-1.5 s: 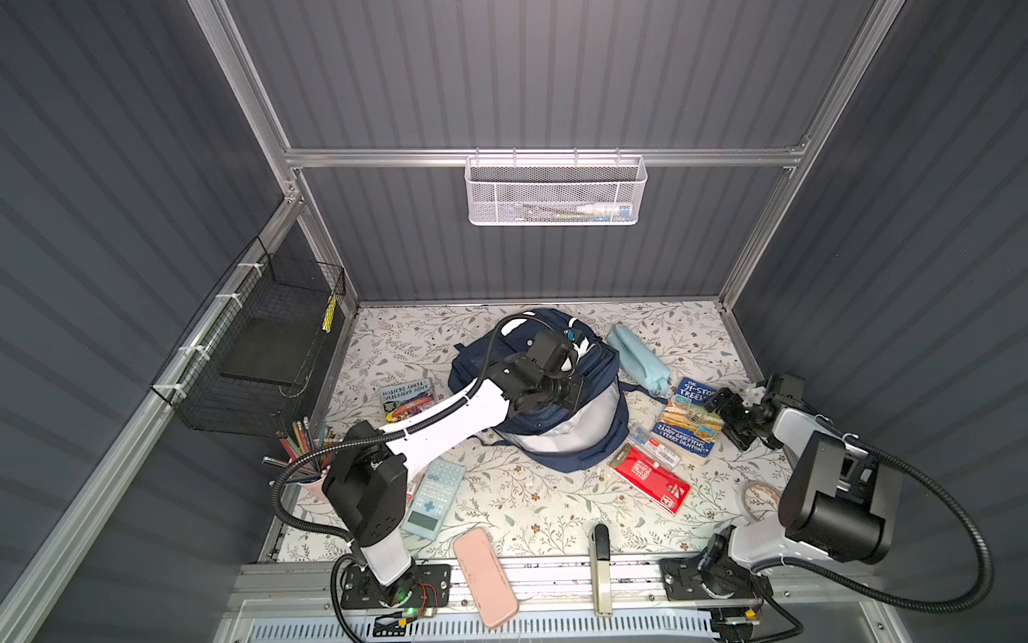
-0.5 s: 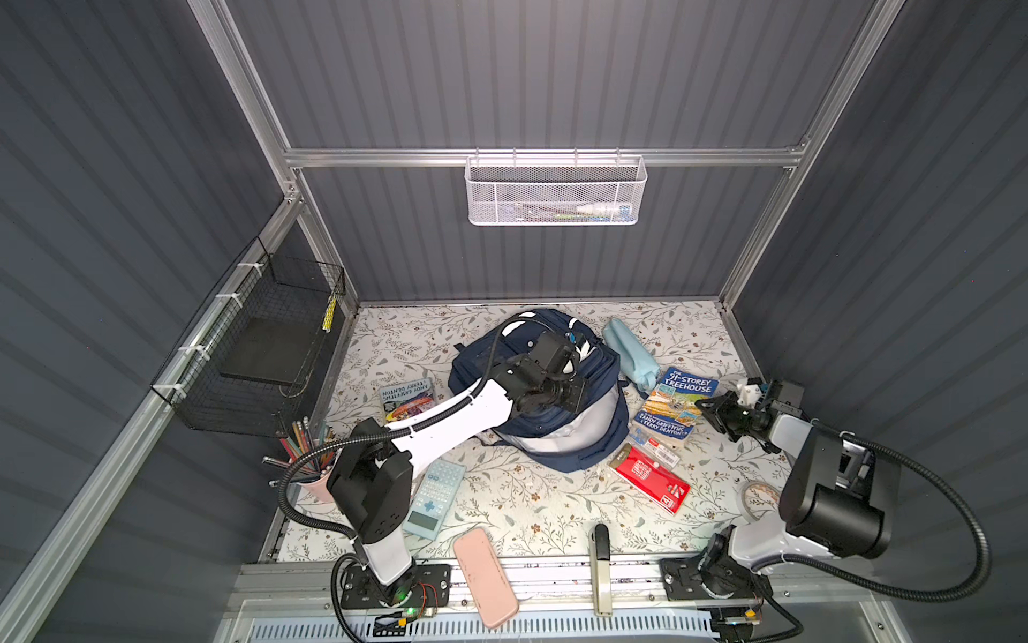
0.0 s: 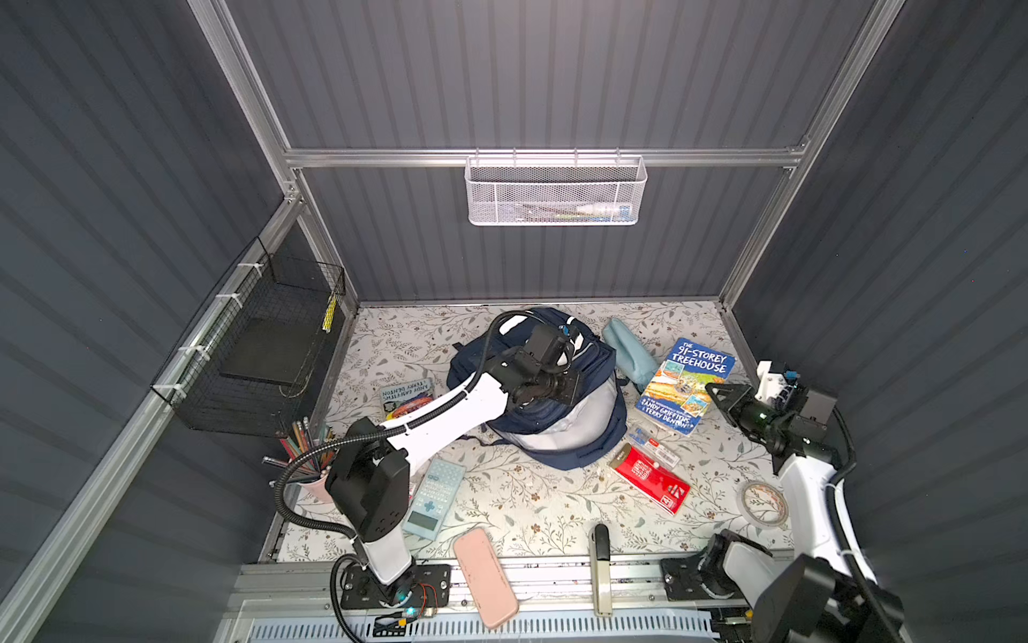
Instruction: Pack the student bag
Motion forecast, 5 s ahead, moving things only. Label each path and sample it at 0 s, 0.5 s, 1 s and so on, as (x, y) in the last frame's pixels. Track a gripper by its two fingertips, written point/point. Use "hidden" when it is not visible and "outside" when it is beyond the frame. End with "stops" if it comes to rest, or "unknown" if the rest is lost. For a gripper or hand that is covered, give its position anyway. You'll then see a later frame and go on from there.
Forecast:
navy backpack: (538, 389) (545, 391) (552, 394) (551, 394) (549, 395) (564, 413) (567, 417) (549, 403) (534, 392) stops
flat red box: (651, 477) (652, 479) (654, 480) (654, 481) (654, 481) (667, 485) (691, 498) stops
small clear plastic case: (654, 447) (657, 449) (660, 451) (660, 452) (660, 452) (679, 461) hidden hidden hidden (708, 461) (708, 461)
robot's left gripper: (575, 382)/(576, 382) (577, 364)/(577, 364) (579, 348)/(579, 348) (578, 340)/(579, 340) (567, 340)/(577, 341) (517, 333)/(555, 336) (524, 392)/(554, 390) (523, 393)/(550, 388) (519, 384)/(549, 378) (433, 386)/(458, 371) (390, 427)/(409, 410)
robot's right gripper: (708, 387)/(710, 390) (626, 400)/(629, 403) (577, 365)/(580, 368) (553, 360)/(556, 363) (560, 360)/(581, 378) (608, 414)/(644, 426) (595, 425)/(629, 433) (585, 424)/(619, 430) (608, 415)/(643, 420) (503, 397)/(535, 394) (440, 415)/(464, 411)

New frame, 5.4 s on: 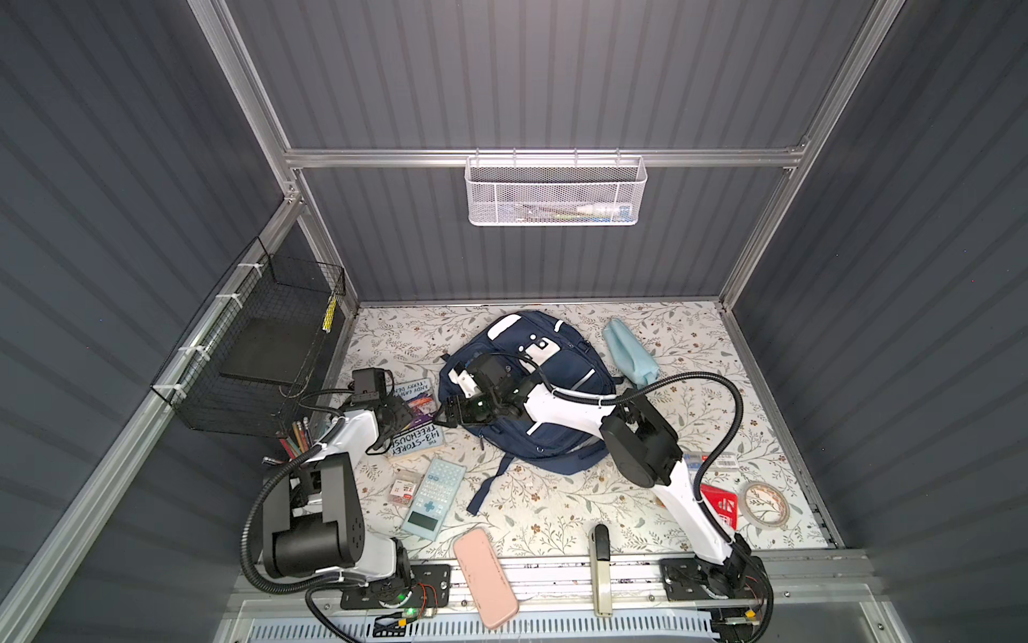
pale blue book with purple picture: (411, 415) (415, 407) (418, 401) (419, 397) (426, 384) (469, 372) (565, 387) (662, 402) (652, 414) (617, 426) hidden
robot's left gripper: (383, 433)/(405, 415) (392, 426)/(403, 417) (393, 415)/(397, 411) (403, 415)/(406, 412) (409, 422)/(415, 415) (408, 391)/(435, 369) (501, 375)/(534, 377) (549, 402)/(580, 421) (575, 410)/(575, 411) (552, 356)/(553, 357) (552, 353)/(553, 353)
robot's right gripper: (432, 422)/(452, 421) (427, 428)/(446, 428) (431, 421)/(441, 424) (417, 415)/(430, 419) (429, 420)/(433, 421) (467, 384)/(471, 384) (594, 410)/(598, 411) (660, 431)/(663, 435) (653, 446)/(656, 449) (614, 456)/(616, 458) (567, 413)/(570, 416)

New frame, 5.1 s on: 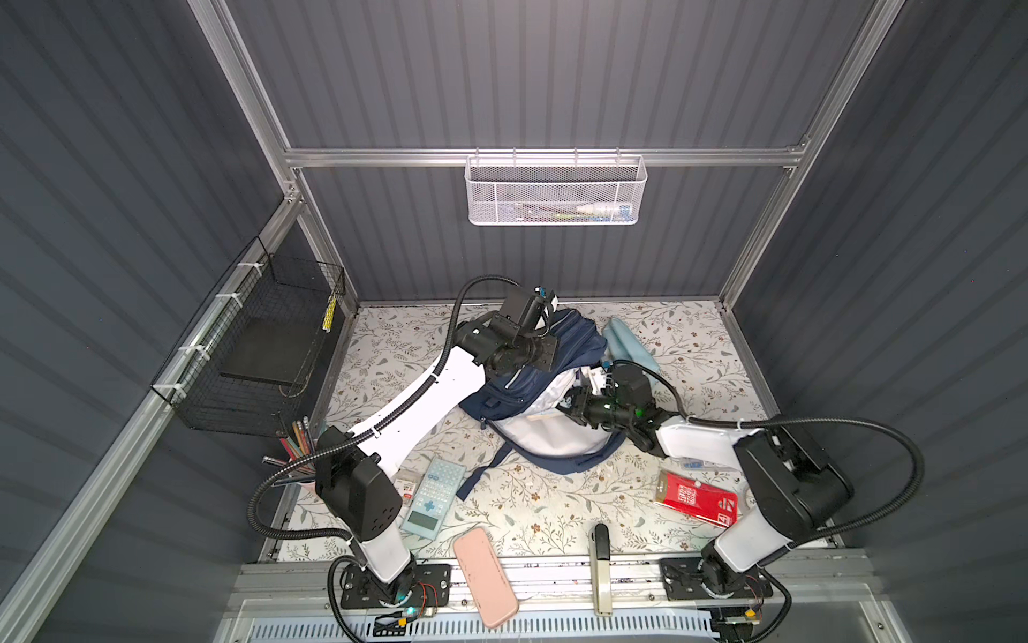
robot's left gripper: (550, 348)/(551, 348) (554, 345)/(555, 345) (549, 342)/(550, 342) (552, 346)/(553, 346) (555, 346)/(556, 346) (556, 352)/(560, 352) (520, 367)/(555, 362) (458, 411)/(486, 389) (462, 425)/(475, 405) (475, 409)/(475, 409) (476, 407)/(476, 406)
robot's right gripper: (550, 401)/(552, 403) (526, 371)/(529, 374) (511, 364)/(522, 375) (531, 381)/(548, 395) (534, 378)/(537, 379) (557, 403)/(567, 408) (550, 455)/(576, 456) (496, 445)/(530, 441) (485, 450)/(519, 445) (477, 460)/(505, 453) (471, 431)/(494, 426)

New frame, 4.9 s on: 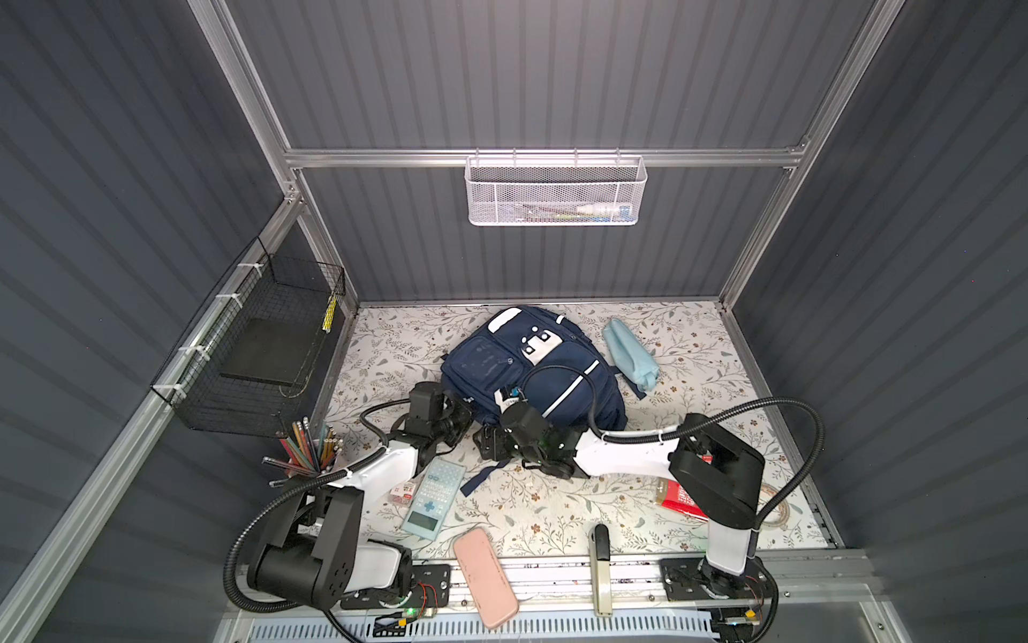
navy backpack: (533, 378) (532, 378) (530, 378) (527, 378) (525, 381) (524, 378) (520, 376) (516, 374) (512, 372) stops
robot's left gripper: (476, 409)/(476, 408) (476, 406)/(476, 406) (477, 408)/(477, 408) (467, 407)/(468, 407) (462, 407)/(462, 407) (461, 402)/(463, 400) (449, 418)/(463, 387) (478, 424)/(479, 424) (483, 423)/(483, 422) (486, 413)/(487, 412) (459, 421)/(471, 397)
robot's right gripper: (474, 436)/(499, 431) (474, 431)/(495, 425) (488, 428)/(489, 428) (508, 442)/(508, 442) (547, 462)/(548, 462) (562, 459)/(562, 458) (486, 448)/(487, 447) (481, 450)/(482, 450) (533, 446)/(534, 446) (557, 421)/(558, 421) (518, 443)/(519, 442)

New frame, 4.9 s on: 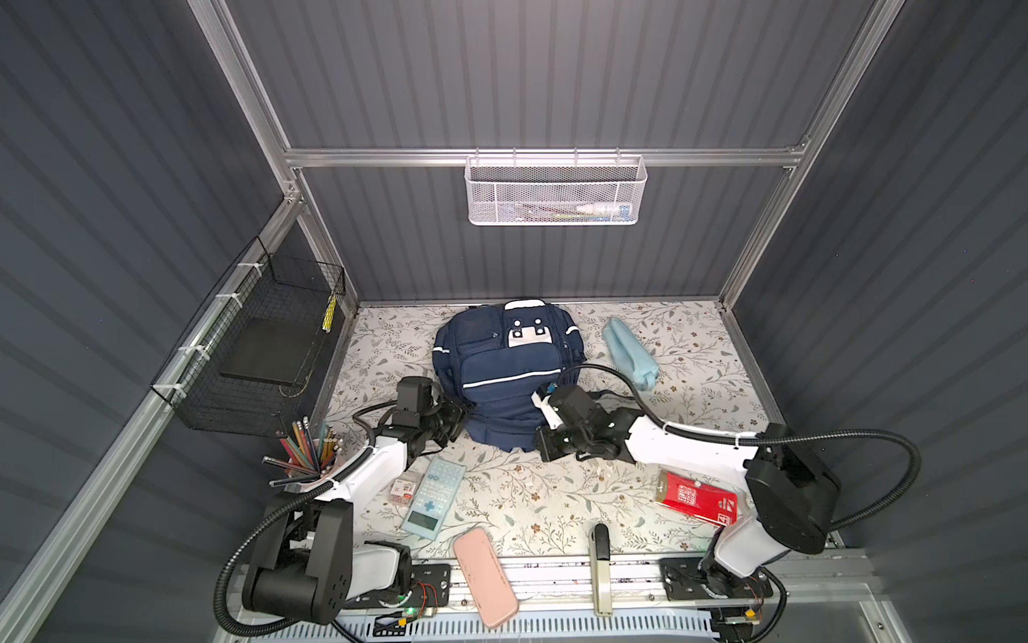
robot's left gripper: (467, 418)/(474, 404) (450, 423)/(460, 401) (459, 419)/(460, 418) (461, 417)/(462, 416) (437, 414)/(452, 380) (497, 437)/(508, 414) (502, 420)/(503, 418) (495, 411)/(496, 409) stops
robot's right gripper: (533, 444)/(534, 443) (485, 440)/(485, 439) (519, 438)/(520, 438) (558, 423)/(559, 423) (531, 444)/(532, 443) (509, 446)/(510, 446) (526, 434)/(527, 433) (533, 421)/(533, 421) (537, 420)/(537, 420) (519, 437)/(520, 437) (543, 424)/(544, 423)

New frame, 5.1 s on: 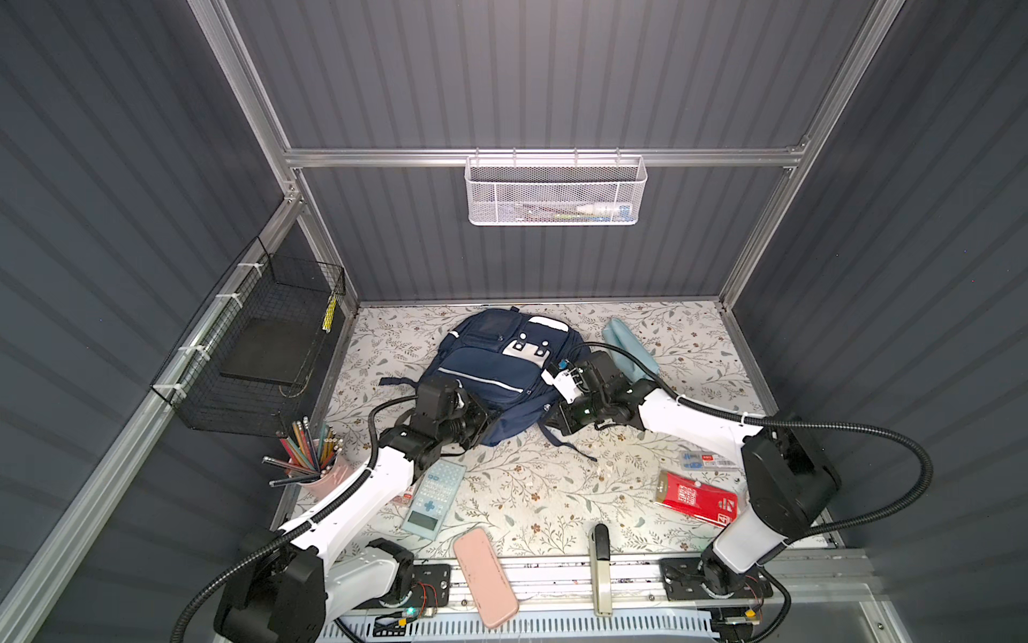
robot's left gripper: (497, 410)/(498, 409) (493, 412)/(494, 410) (494, 411)/(495, 409) (487, 412)/(487, 411) (487, 413)/(488, 411) (487, 413)/(488, 412) (487, 414)/(488, 412) (492, 412)/(493, 411) (481, 429)/(500, 405) (480, 427)/(501, 403) (462, 405)/(482, 385)
robot's right gripper: (548, 420)/(549, 420) (555, 412)/(557, 412) (560, 410)/(564, 410) (587, 409)/(593, 409) (551, 416)/(564, 411) (542, 412)/(550, 408) (550, 416)/(550, 416) (558, 418)/(572, 415) (564, 356)/(589, 355) (544, 352)/(567, 353) (563, 366)/(563, 366)

